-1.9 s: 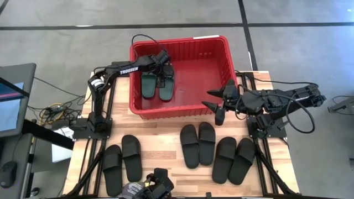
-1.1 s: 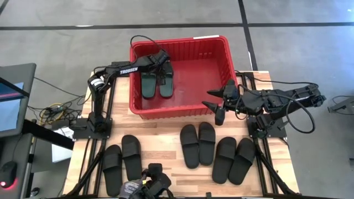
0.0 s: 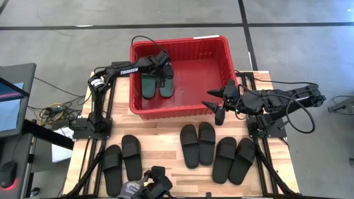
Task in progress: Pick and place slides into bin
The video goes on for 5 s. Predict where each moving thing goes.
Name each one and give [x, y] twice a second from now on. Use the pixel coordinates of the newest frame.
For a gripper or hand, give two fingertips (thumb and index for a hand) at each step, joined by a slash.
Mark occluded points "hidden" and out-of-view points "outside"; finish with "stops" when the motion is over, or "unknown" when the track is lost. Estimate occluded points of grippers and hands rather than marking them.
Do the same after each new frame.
robot's left gripper: [165, 71]/[165, 77] [167, 70]/[167, 77] [172, 70]/[171, 78] [174, 73]/[175, 83] [168, 95]/[170, 105] [156, 118]/[159, 128] [142, 145]/[144, 155] [122, 158]/[123, 168] [113, 163]/[114, 172] [112, 161]/[112, 170] [111, 157]/[111, 164]
robot's right gripper: [202, 102]/[206, 92] [202, 102]/[206, 93] [203, 106]/[206, 96] [203, 108]/[206, 97] [202, 112]/[204, 101] [203, 116]/[204, 104] stops

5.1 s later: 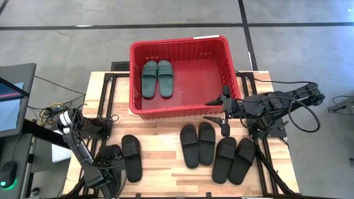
black slide sandal: [113, 170] [113, 170] [114, 172] [123, 172] [144, 153] [163, 116] [172, 78] [181, 68] [187, 74] [186, 74] [184, 73]
black slide sandal: [132, 158] [132, 158] [134, 159] [139, 160] stops
robot's left gripper: [110, 158]/[111, 163] [110, 157]/[110, 157] [111, 157]/[111, 157] [120, 159]/[120, 159] [146, 143]/[146, 143] [159, 102]/[159, 102] [172, 62]/[172, 62] [181, 56]/[181, 56] [187, 66]/[187, 66] [186, 65]/[186, 65] [182, 63]/[182, 63]
robot's right gripper: [203, 117]/[204, 105] [203, 117]/[204, 105] [203, 117]/[204, 106] [203, 117]/[204, 106] [204, 118]/[205, 106] [216, 109]/[216, 96] [219, 89]/[222, 77] [218, 78]/[222, 67] [222, 76]/[228, 65] stops

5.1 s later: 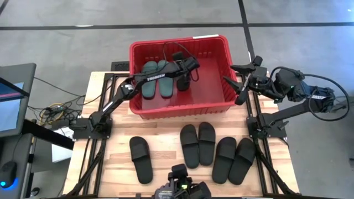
hand on the left: [176, 193]/[171, 181] [176, 193]/[171, 182] [177, 195]/[172, 184] [177, 195]/[172, 184] [178, 196]/[172, 185] [178, 196]/[173, 186] [179, 198]/[173, 188] outside outside outside outside
robot's left gripper: [182, 63]/[182, 63] [180, 64]/[180, 64] [181, 66]/[182, 67] [182, 65]/[183, 70] [183, 68]/[184, 73] [184, 69]/[185, 75] [185, 68]/[186, 74] [187, 62]/[188, 69] [172, 57]/[174, 66] [141, 80]/[144, 89] [129, 123]/[129, 132]
robot's right gripper: [224, 77]/[229, 67] [223, 78]/[228, 67] [223, 79]/[228, 68] [223, 80]/[228, 69] [223, 81]/[227, 70] [222, 82]/[227, 71] [222, 82]/[227, 71] [222, 82]/[227, 72] [221, 87]/[224, 76] [201, 102]/[202, 91] [184, 105]/[185, 95]

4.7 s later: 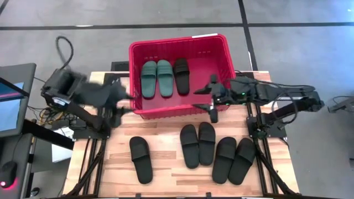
black slide sandal: [141, 160] [141, 160] [141, 160] [142, 159] [148, 158] [153, 161] [155, 164] [161, 161] [170, 149] [173, 144] [175, 141]
robot's left gripper: [136, 99]/[137, 109] [124, 135]/[125, 143] [128, 149]/[129, 157] [127, 151]/[129, 157] [139, 146]/[140, 152] [143, 156]/[143, 163] [143, 165]/[143, 172] [153, 165]/[153, 170] [162, 146]/[164, 150] [168, 152]/[169, 156] [161, 143]/[161, 148]
robot's right gripper: [192, 104]/[192, 93] [184, 108]/[184, 97] [188, 116]/[187, 105] [189, 122]/[188, 110] [189, 121]/[188, 110] [193, 122]/[192, 111] [199, 122]/[197, 111] [201, 124]/[199, 113] [204, 130]/[201, 119] [204, 134]/[203, 123] [184, 141]/[184, 130]

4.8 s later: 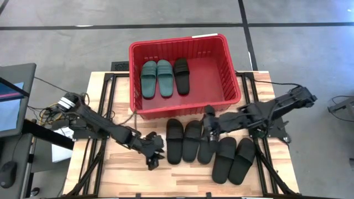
black slide sandal: [175, 141] [175, 141] [175, 141] [175, 141] [174, 142] [174, 142] [178, 133] [191, 110] [203, 85] [205, 72] [201, 71]
robot's left gripper: [165, 153]/[165, 158] [152, 128]/[153, 134] [144, 119]/[145, 125] [144, 119]/[145, 125] [144, 119]/[145, 125] [144, 119]/[145, 125] [143, 118]/[145, 124] [141, 110]/[143, 115] [136, 90]/[140, 94] [137, 81]/[142, 84] [138, 73]/[143, 77]
robot's right gripper: [194, 138]/[193, 127] [177, 142]/[177, 132] [174, 145]/[174, 136] [173, 139]/[174, 131] [174, 134]/[175, 132] [173, 135]/[173, 135] [177, 124]/[177, 124] [200, 94]/[200, 94] [209, 70]/[209, 70] [207, 61]/[207, 60] [200, 63]/[200, 63]

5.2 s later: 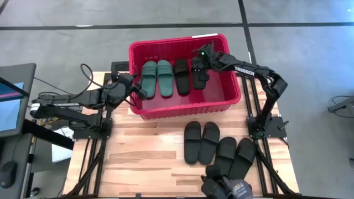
hand on the right: [221, 190]/[224, 178] [222, 186]/[225, 174] [220, 185]/[223, 172] [219, 183]/[221, 170] [218, 181]/[220, 168] [218, 180]/[220, 167] [218, 180]/[220, 167] [217, 180]/[220, 167] [217, 180]/[219, 168] [217, 182]/[219, 170] [217, 184]/[219, 171]
robot's right gripper: [199, 64]/[199, 63] [200, 62]/[200, 61] [198, 63]/[198, 62] [198, 65]/[198, 65] [197, 65]/[197, 65] [198, 64]/[198, 63] [196, 63]/[196, 63] [196, 65]/[196, 63] [196, 67]/[197, 63] [197, 69]/[197, 65] [196, 71]/[196, 66]

